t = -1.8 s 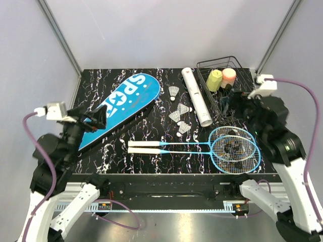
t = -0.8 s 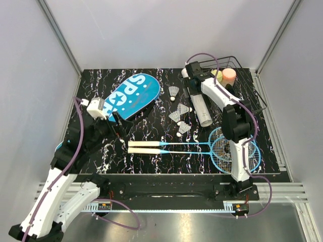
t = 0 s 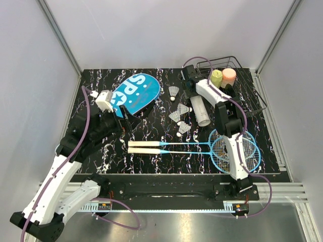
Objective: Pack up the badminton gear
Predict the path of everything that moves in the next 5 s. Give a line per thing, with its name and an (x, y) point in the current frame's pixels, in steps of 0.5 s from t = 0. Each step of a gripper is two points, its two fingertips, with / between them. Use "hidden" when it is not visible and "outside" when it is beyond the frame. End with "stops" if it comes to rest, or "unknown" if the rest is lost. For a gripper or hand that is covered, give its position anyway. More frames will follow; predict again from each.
white shuttlecock tube: (196, 97) (188, 94) (173, 99) (171, 96) (169, 94) (168, 94) (169, 96) (173, 103) (177, 126) (179, 135) (181, 138)
clear round tube lid: hidden (179, 64) (175, 63) (176, 57) (178, 52) (178, 51) (178, 53) (177, 61) (159, 94) (152, 108) (151, 113)
robot's left gripper: (127, 120)/(141, 120) (137, 102)/(150, 99) (157, 111)/(167, 108) (162, 116)/(170, 115) (163, 119)/(170, 119) (163, 119)/(170, 120) (163, 121)/(170, 122) (155, 118)/(168, 122) (137, 102)/(149, 107) (147, 111)/(153, 115) (150, 117)/(154, 119)
robot's right gripper: (191, 97)/(200, 94) (183, 94)/(193, 94) (172, 95)/(177, 101) (166, 89)/(169, 95) (166, 91)/(172, 97) (167, 86)/(174, 90) (165, 83)/(173, 88) (168, 93)/(176, 93) (170, 129)/(176, 119) (169, 138)/(173, 127) (169, 140)/(173, 128)

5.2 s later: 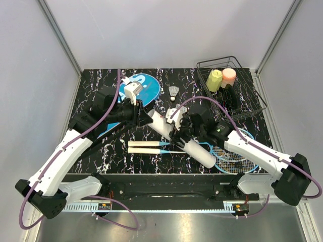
white shuttlecock tube: (181, 139) (181, 140) (180, 137) (184, 136) (200, 127) (211, 131) (211, 133) (212, 135) (209, 136) (206, 137) (200, 139)
clear round tube lid: (151, 114) (149, 117) (148, 117) (133, 115) (138, 119) (151, 132) stops
white shuttlecock: hidden hidden hidden hidden (174, 118) (174, 118) (174, 119) (174, 120) (171, 118) (167, 114) (163, 115)
blue badminton racket: (194, 144) (196, 143) (196, 142) (200, 141) stops
blue badminton racket: (196, 153) (197, 153) (197, 150) (200, 145) stops
robot's left gripper: (151, 119)/(153, 121) (152, 122)/(152, 122) (150, 122)/(150, 122) (133, 116)/(133, 116) (142, 117)/(142, 117) (148, 124)/(154, 124) (165, 110)/(175, 110) (174, 114)/(177, 114) (173, 116)/(175, 115) (172, 118)/(172, 118) (155, 101)/(155, 101)
robot's right gripper: (170, 141)/(174, 129) (168, 141)/(174, 126) (161, 134)/(165, 123) (167, 132)/(173, 121) (187, 114)/(199, 106) (197, 118)/(209, 110) (197, 120)/(208, 113) (197, 123)/(209, 115) (193, 124)/(204, 116) (191, 125)/(202, 117) (180, 131)/(187, 121)

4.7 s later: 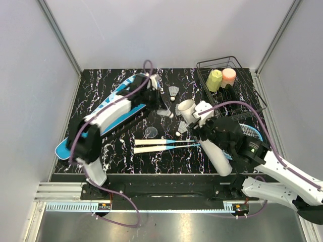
white shuttlecock tube: (205, 137) (197, 140) (192, 141) (191, 140) (191, 140) (194, 139) (208, 134) (222, 133) (222, 136) (215, 136) (204, 136)
white shuttlecock: (165, 113) (162, 116) (161, 118) (163, 119) (167, 120) (175, 118) (197, 106) (217, 100) (214, 105) (202, 106) (185, 107)
white shuttlecock: (183, 129) hidden hidden hidden hidden hidden (183, 129) (183, 129) (181, 129) (167, 119) (143, 90)
robot's left gripper: (167, 109)/(167, 109) (152, 113)/(152, 113) (157, 119)/(165, 126) (163, 118)/(167, 124) (169, 121)/(173, 126) (164, 108)/(169, 116) (156, 107)/(167, 108) (179, 118)/(187, 124) (184, 122)/(187, 129) (180, 127)/(180, 127) (144, 83)/(144, 83)
robot's right gripper: (188, 126)/(198, 117) (177, 136)/(183, 125) (173, 140)/(178, 128) (172, 139)/(177, 127) (172, 139)/(177, 126) (175, 137)/(181, 124) (198, 118)/(210, 111) (209, 119)/(222, 112) (210, 124)/(222, 115) (201, 125)/(212, 115) (185, 128)/(194, 118)

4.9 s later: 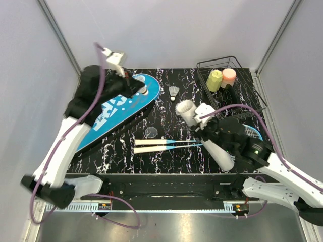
white shuttlecock tube: (205, 136) (198, 136) (192, 137) (195, 138) (197, 139) (199, 136) (210, 132) (214, 134) (212, 134) (205, 137) (199, 141)
white shuttlecock: (141, 88) (155, 98) (167, 107) (172, 111) (175, 114) (180, 109) (198, 101) (204, 102) (200, 103) (183, 110) (171, 116)
white shuttlecock: (182, 109) (182, 109) (182, 109) (182, 109) (182, 109) (182, 109) (182, 109) (182, 110) (177, 108) (162, 107) (155, 112)
robot's left gripper: (146, 84)/(146, 84) (159, 96)/(159, 96) (170, 107)/(172, 110) (174, 110)/(176, 121) (177, 113)/(179, 123) (156, 92)/(163, 99) (167, 91)/(177, 90) (174, 105)/(181, 102) (180, 107)/(180, 107) (157, 95)/(157, 95) (153, 112)/(153, 112)
robot's right gripper: (188, 126)/(198, 116) (175, 133)/(182, 122) (175, 132)/(181, 120) (175, 132)/(182, 120) (176, 133)/(183, 122) (179, 129)/(187, 118) (196, 119)/(208, 111) (200, 122)/(211, 113) (198, 122)/(209, 114) (185, 127)/(194, 118) (178, 136)/(184, 125)

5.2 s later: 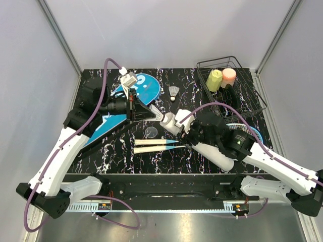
white shuttlecock tube: (197, 142) (198, 142) (200, 143) (202, 143) (204, 141) (207, 139) (212, 141) (213, 143) stops
white shuttlecock: (157, 115) (166, 116) (172, 120) (178, 120) (183, 114) (192, 110) (200, 110) (201, 111) (196, 112) stops
white shuttlecock: (174, 93) (174, 93) (174, 93) (174, 93) (174, 93) (174, 93) (174, 93) (173, 95) (173, 99) stops
robot's left gripper: (156, 115)/(156, 115) (166, 117)/(167, 124) (178, 122)/(178, 132) (177, 122)/(179, 132) (153, 93)/(161, 96) (157, 89)/(168, 86) (171, 80)/(179, 75) (172, 92)/(179, 88) (168, 95)/(176, 92) (168, 99)/(176, 97) (170, 88)/(177, 86)
robot's right gripper: (177, 137)/(183, 126) (177, 138)/(182, 126) (177, 138)/(182, 126) (178, 139)/(183, 127) (179, 136)/(185, 124) (191, 129)/(201, 119) (196, 132)/(206, 122) (197, 132)/(207, 122) (194, 133)/(203, 124) stops

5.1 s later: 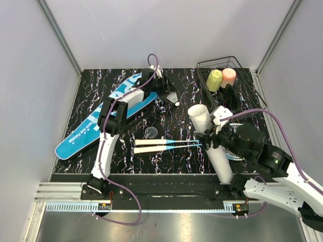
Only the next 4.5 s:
white shuttlecock tube: (210, 144) (209, 144) (202, 144) (195, 140) (192, 138) (195, 139) (200, 142) (196, 139) (198, 138) (201, 137)
white shuttlecock: (198, 111) (194, 112) (175, 114) (168, 114) hidden hidden hidden hidden hidden hidden
white shuttlecock: (173, 99) (170, 102) (160, 91) (158, 104) (166, 109) (172, 111) (174, 115) (170, 114) (173, 111) (180, 109)
robot's left gripper: (171, 92)/(177, 90) (170, 103)/(170, 103) (158, 85)/(158, 85) (158, 104)/(158, 104) (171, 112)/(172, 114) (177, 114)/(179, 121) (179, 119)/(183, 128) (157, 103)/(164, 116) (135, 106)/(149, 104) (151, 130)/(158, 130)
robot's right gripper: (195, 133)/(204, 123) (194, 133)/(204, 123) (181, 136)/(189, 126) (175, 132)/(182, 122) (172, 130)/(179, 119) (175, 131)/(182, 120) (177, 134)/(183, 123) (175, 132)/(182, 120) (181, 128)/(189, 118) (184, 128)/(193, 118)

